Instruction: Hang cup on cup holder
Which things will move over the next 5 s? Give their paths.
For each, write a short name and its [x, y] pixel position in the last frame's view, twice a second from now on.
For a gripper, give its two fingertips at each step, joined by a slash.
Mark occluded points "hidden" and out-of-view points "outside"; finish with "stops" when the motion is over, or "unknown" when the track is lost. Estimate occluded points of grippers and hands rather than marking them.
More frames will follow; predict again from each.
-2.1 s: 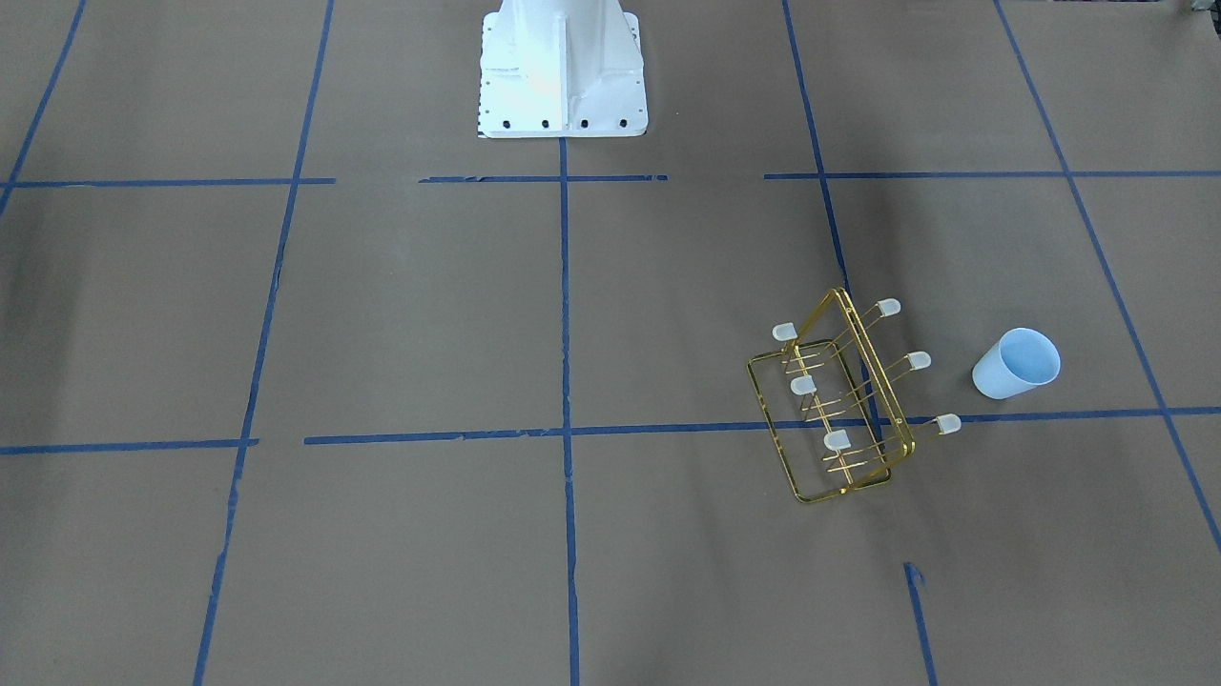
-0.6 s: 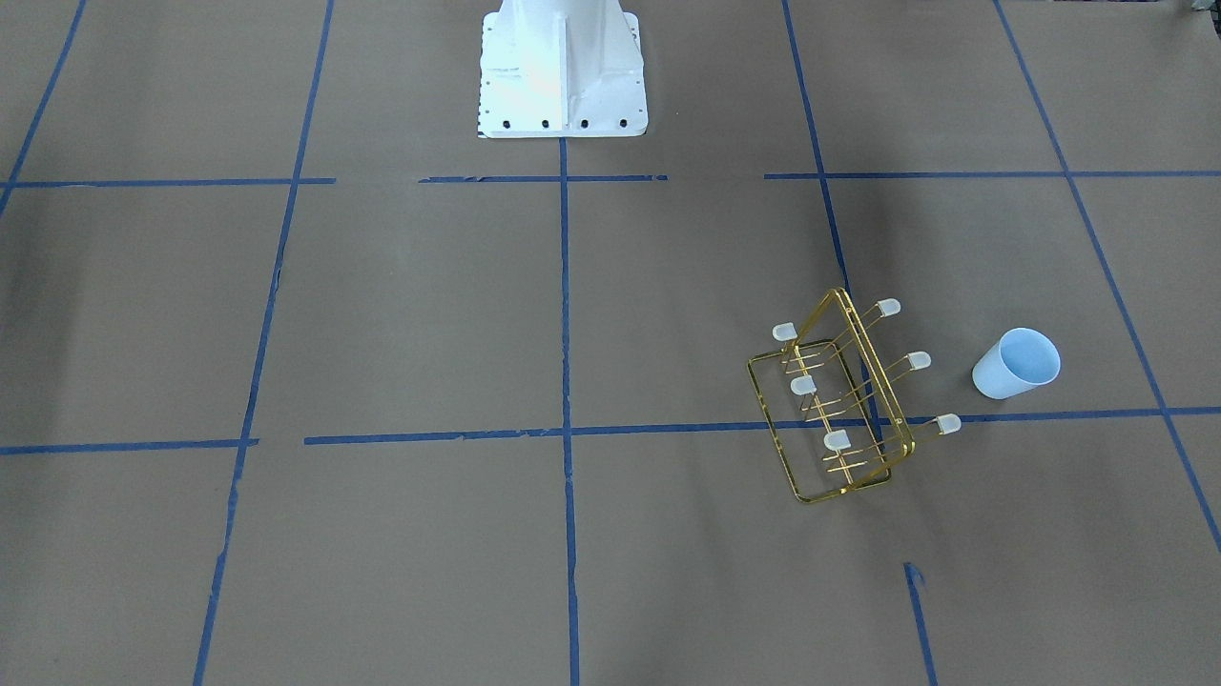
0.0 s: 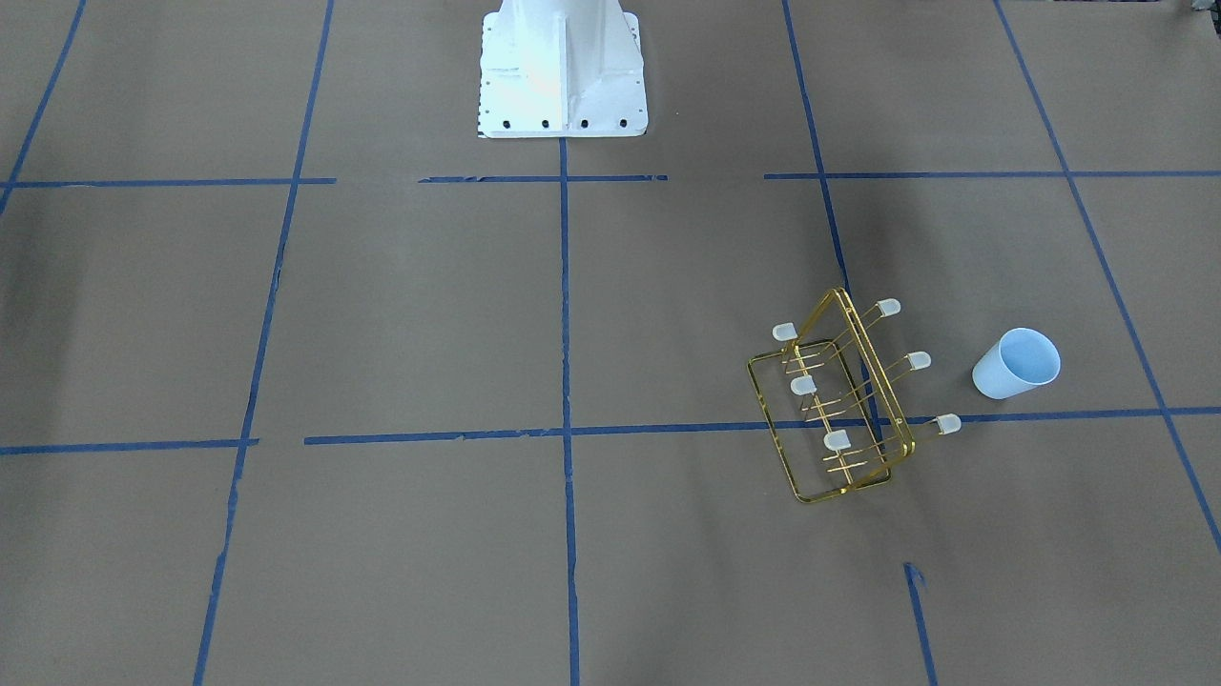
robot's left gripper: outside outside outside/[1188, 288] outside/[1170, 306] [1172, 307]/[1093, 307] [1118, 297]/[1047, 298] [1098, 297]/[1034, 303] [1085, 321]/[1021, 331] [1073, 327]/[1009, 339] [1057, 329]/[994, 341] [1044, 342]/[982, 354]

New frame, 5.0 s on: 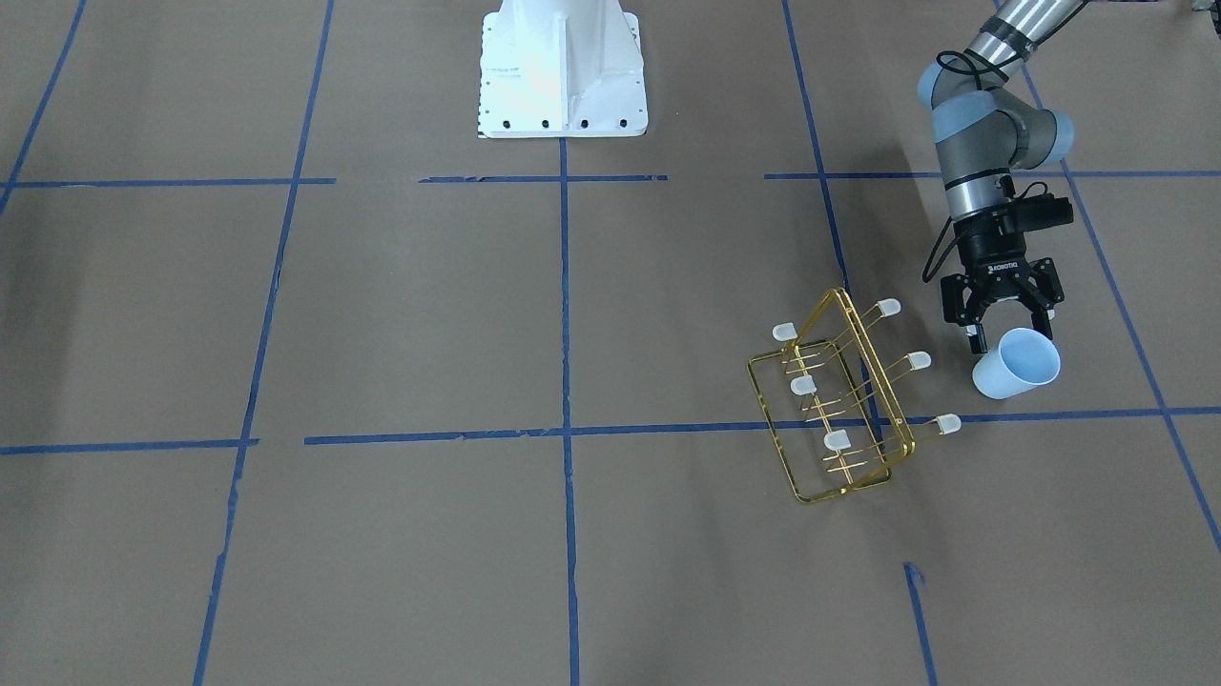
light blue cup: [1015, 364] [1023, 366] [1030, 369] [1033, 369] [1031, 367] [1028, 366] [1043, 316] [1059, 267] [1095, 244] [1125, 222] [1099, 215]
robot's left gripper: [1044, 342]/[982, 354] [1045, 358]/[985, 371] [1060, 377]/[1000, 392] [1056, 385]/[997, 400] [1047, 392]/[1000, 404] [1039, 389]/[994, 398] [1059, 348]/[1003, 353] [1091, 299]/[1024, 306] [1130, 271]/[1065, 290] [1179, 226]/[1140, 259] [1131, 212]/[1128, 239]

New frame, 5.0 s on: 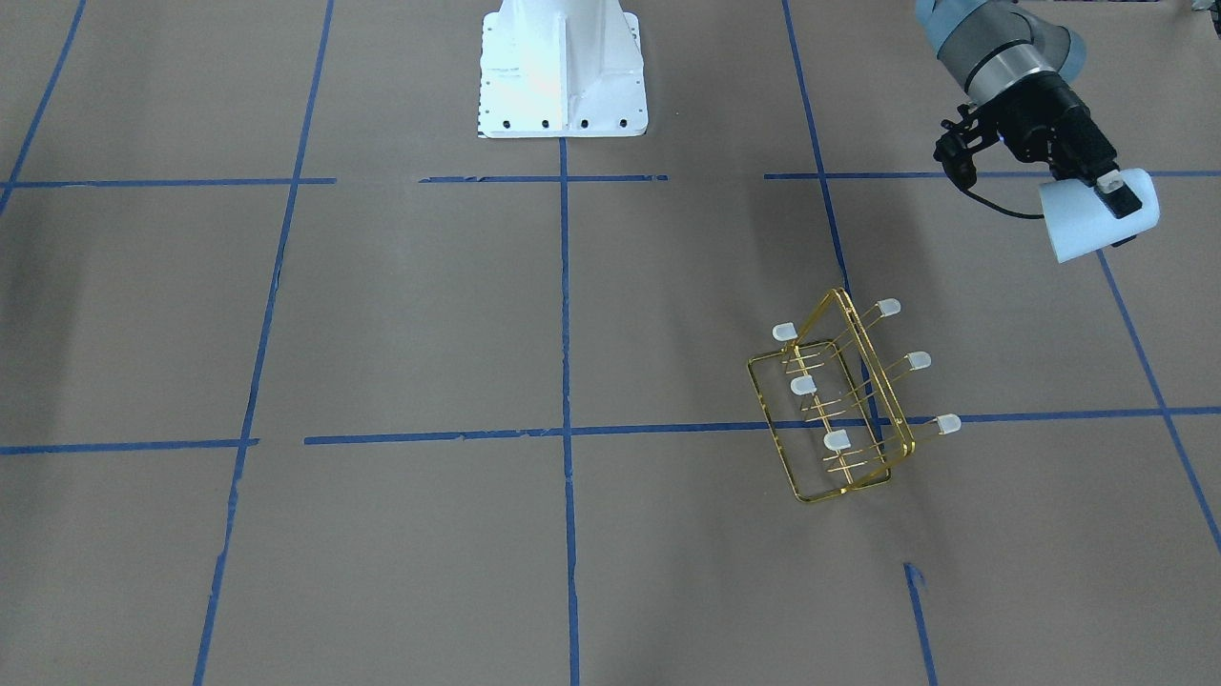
light blue cup: [1099, 215] [1039, 218] [981, 222] [956, 236] [939, 248] [935, 257] [932, 266] [928, 276] [923, 286] [912, 298] [897, 309]
robot's left gripper: [1131, 212]/[1128, 239] [1038, 209]/[1057, 228] [994, 222]/[1016, 241] [968, 233]/[990, 252] [945, 248]/[968, 266] [954, 255]/[977, 272] [949, 265]/[972, 282] [944, 275]/[968, 291] [939, 287]/[963, 302] [924, 300]/[949, 313] [913, 309]/[941, 320]

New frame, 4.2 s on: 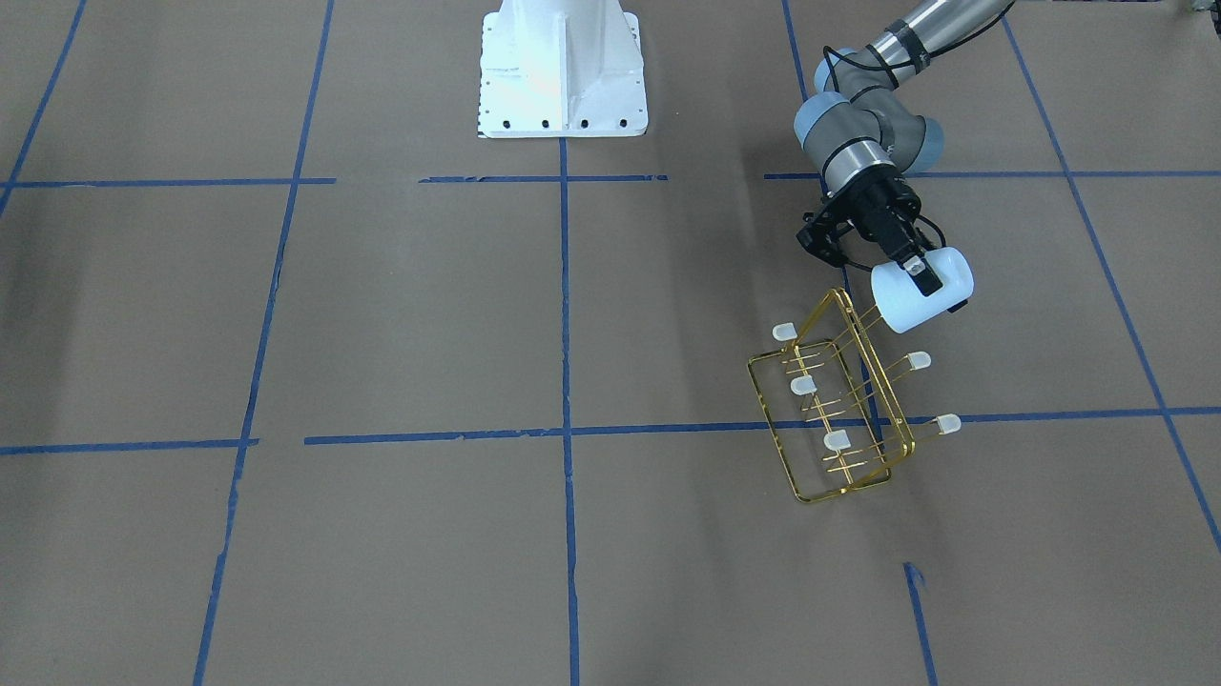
light blue cup: [921, 290] [907, 301] [892, 313] [877, 325] stops
robot's left gripper: [933, 291]/[957, 306] [919, 304]/[946, 316] [911, 311]/[938, 322] [901, 303]/[939, 319] [922, 300]/[958, 318] [996, 256]/[1015, 286] [1058, 218]/[1037, 266] [1053, 240]/[986, 279] [1043, 253]/[956, 276] [987, 259]/[903, 256] [959, 267]/[882, 246]

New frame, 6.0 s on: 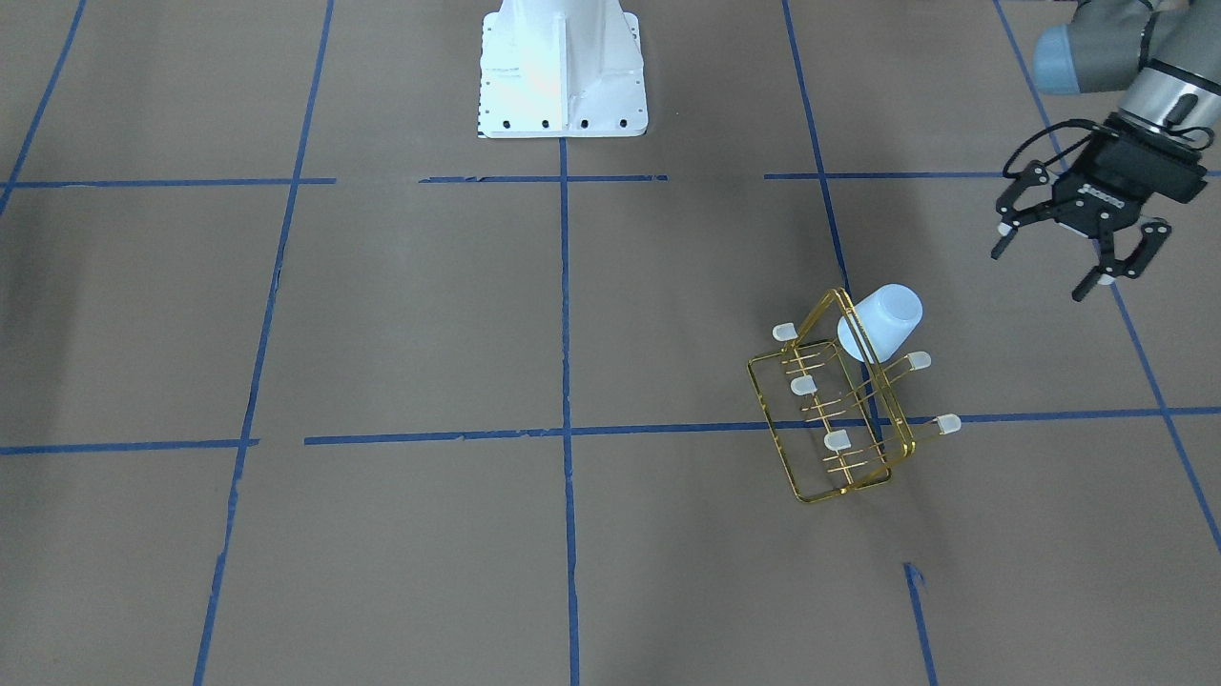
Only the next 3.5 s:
robot's left gripper: [1071, 297]/[996, 259] outside/[1147, 301] outside outside outside outside outside outside

